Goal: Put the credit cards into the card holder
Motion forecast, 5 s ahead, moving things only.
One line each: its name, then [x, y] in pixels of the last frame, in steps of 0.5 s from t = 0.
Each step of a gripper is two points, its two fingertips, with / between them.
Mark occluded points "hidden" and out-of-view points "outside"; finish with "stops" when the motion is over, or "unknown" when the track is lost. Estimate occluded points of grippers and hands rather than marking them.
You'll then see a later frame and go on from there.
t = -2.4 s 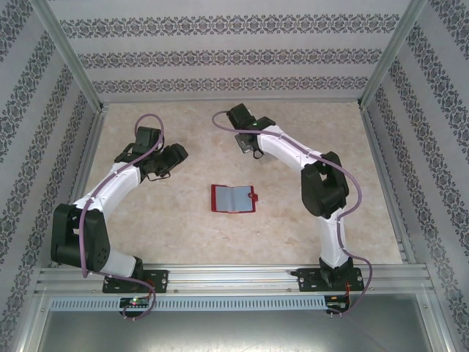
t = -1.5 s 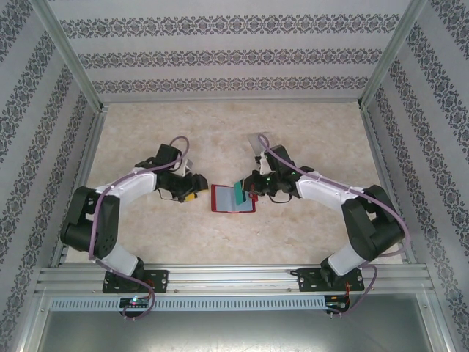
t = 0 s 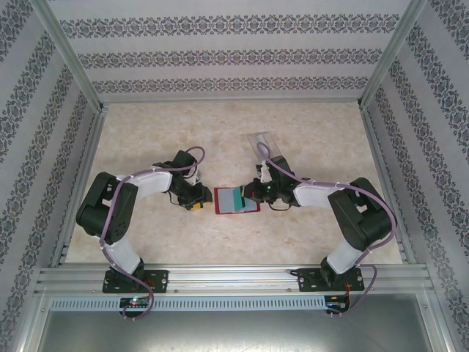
red card holder: [237, 200] [238, 200] [240, 200] [236, 200] [233, 201] [231, 202] [228, 204] stops
teal credit card: [239, 198] [240, 198] [241, 198] [236, 198] [230, 199] [224, 201] [219, 203] [218, 204] [215, 203] stops
robot's right gripper: [243, 194]/[244, 194] [245, 194]/[245, 194] [245, 195]/[246, 195] [240, 195]/[240, 195] [234, 197]/[234, 197] [228, 199]/[229, 200] [224, 200]/[226, 201] [228, 203]/[231, 204] [225, 203]/[225, 204] stops

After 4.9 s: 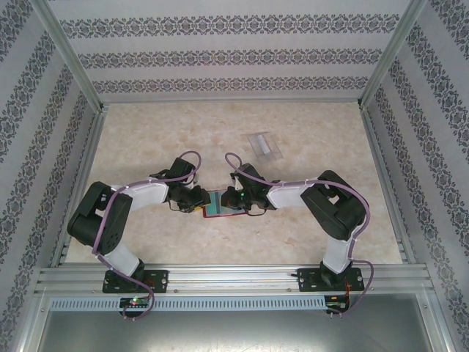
robot's left gripper: [204, 207]/[210, 204] [201, 205]/[209, 201] [201, 205]/[209, 201] [201, 205]/[209, 201] [201, 205]/[209, 201] [200, 205]/[209, 201] [197, 203]/[204, 197] [194, 199]/[202, 192] [191, 195]/[201, 188] [188, 197]/[199, 190] [173, 196]/[192, 187]
robot's right gripper: [222, 203]/[222, 204] [225, 191]/[231, 191] [229, 203]/[240, 204] [231, 206]/[242, 207] [224, 204]/[235, 206] [216, 204]/[226, 206] [205, 202]/[214, 204] [194, 199]/[203, 201] [186, 195]/[196, 196] [240, 143]/[264, 142] [256, 146]/[275, 142]

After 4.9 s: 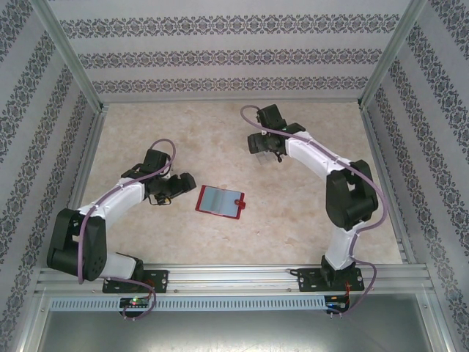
clear plastic card stand: [264, 146] [264, 146] [264, 146] [263, 145] [263, 145] [263, 145] [263, 145] [262, 144] [262, 144] [277, 144] hidden
robot's right gripper: [255, 144]/[276, 141] [258, 144]/[276, 138] [262, 142]/[273, 136] [266, 140]/[266, 139] [265, 144]/[267, 143] [263, 146]/[271, 142] [265, 144]/[274, 139] [269, 142]/[276, 137] [272, 140]/[272, 140] [277, 133]/[277, 133] [250, 169]/[250, 169]

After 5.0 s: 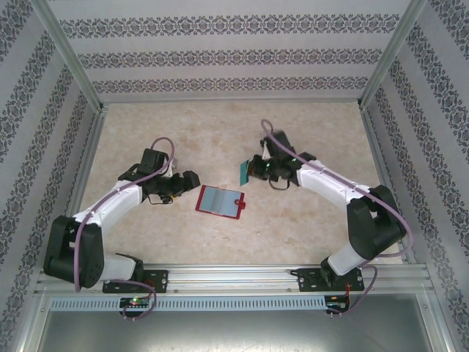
teal credit card: [245, 172] [224, 195] [222, 200] [219, 207] [218, 203] [215, 198] [211, 197] [207, 199] stops
robot's left gripper: [182, 193]/[199, 185] [189, 205]/[206, 196] [193, 207]/[205, 200] stops
robot's right gripper: [249, 170]/[250, 171] [229, 193]/[230, 193] [230, 200]/[230, 200] [227, 208]/[228, 208] [226, 203]/[226, 204] [224, 196]/[224, 197] [218, 197]/[218, 197] [214, 198]/[215, 198] [210, 199]/[211, 199] [209, 198]/[213, 199] [219, 199]/[230, 200]

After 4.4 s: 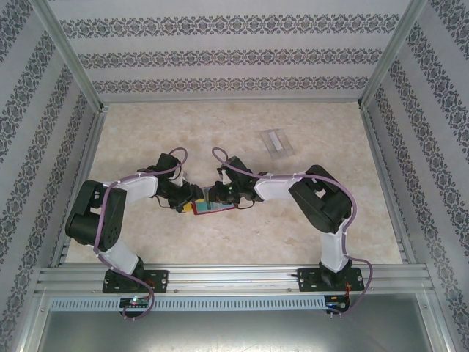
robot's left gripper: [194, 207]/[204, 201] [194, 207]/[203, 201] [194, 207]/[203, 201] [194, 207]/[203, 201] [194, 207]/[203, 201] [194, 207]/[203, 201] [194, 207]/[203, 201] [181, 204]/[192, 194] [177, 203]/[188, 192] stops
robot's right gripper: [209, 199]/[212, 199] [215, 197]/[226, 197] [222, 204]/[233, 203] [221, 203]/[230, 203] [221, 204]/[226, 204] [216, 202]/[224, 202] [210, 196]/[218, 196] [202, 196]/[210, 197] [209, 188]/[218, 189] [248, 145]/[266, 143] [264, 142]/[288, 136]

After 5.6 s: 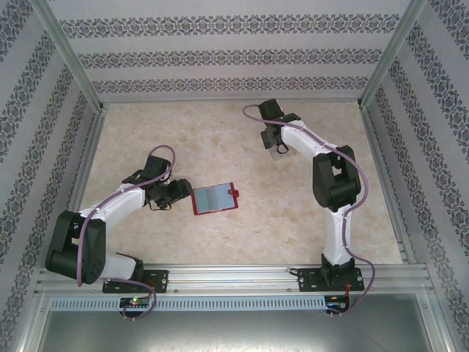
teal credit card: hidden hidden hidden hidden hidden hidden [238, 176] [229, 185] [221, 194] [219, 197] [217, 199]
clear plastic card stand: [277, 144] [282, 144] [284, 143] [286, 142] stops
robot's left gripper: [175, 200]/[190, 193] [175, 201]/[190, 193] [174, 201]/[190, 194] [175, 200]/[190, 193] [175, 201]/[190, 194] [176, 200]/[191, 193] [183, 204]/[197, 197] [185, 207]/[199, 201] [188, 210]/[200, 204] stops
robot's right gripper: [275, 140]/[298, 133] [281, 139]/[299, 133] [285, 138]/[295, 134] [288, 137]/[291, 136] [287, 135]/[288, 135] [285, 130]/[285, 130] [258, 167]/[258, 167] [230, 188]/[230, 188] [224, 189]/[224, 189] [225, 196]/[226, 196] [220, 197]/[221, 197]

